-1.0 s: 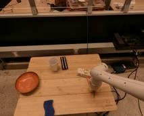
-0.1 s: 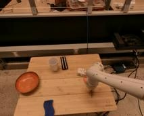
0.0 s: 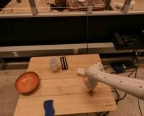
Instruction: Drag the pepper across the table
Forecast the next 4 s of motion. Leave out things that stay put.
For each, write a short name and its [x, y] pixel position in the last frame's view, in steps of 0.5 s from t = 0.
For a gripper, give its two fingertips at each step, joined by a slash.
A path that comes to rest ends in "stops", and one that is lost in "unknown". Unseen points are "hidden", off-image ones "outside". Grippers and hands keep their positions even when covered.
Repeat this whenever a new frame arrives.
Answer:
orange chili pepper: [88, 86] [83, 87] [78, 88] [74, 89] [70, 90] [67, 91] [64, 91] [63, 91] [63, 91]
robot's right gripper: [90, 90]/[89, 90] [85, 90]/[84, 91] [81, 91]/[80, 91] [77, 91]/[76, 92] [73, 92]/[73, 93] [70, 94]/[69, 94] [68, 93]/[67, 94] [66, 93]/[66, 94] [66, 93]/[65, 94]

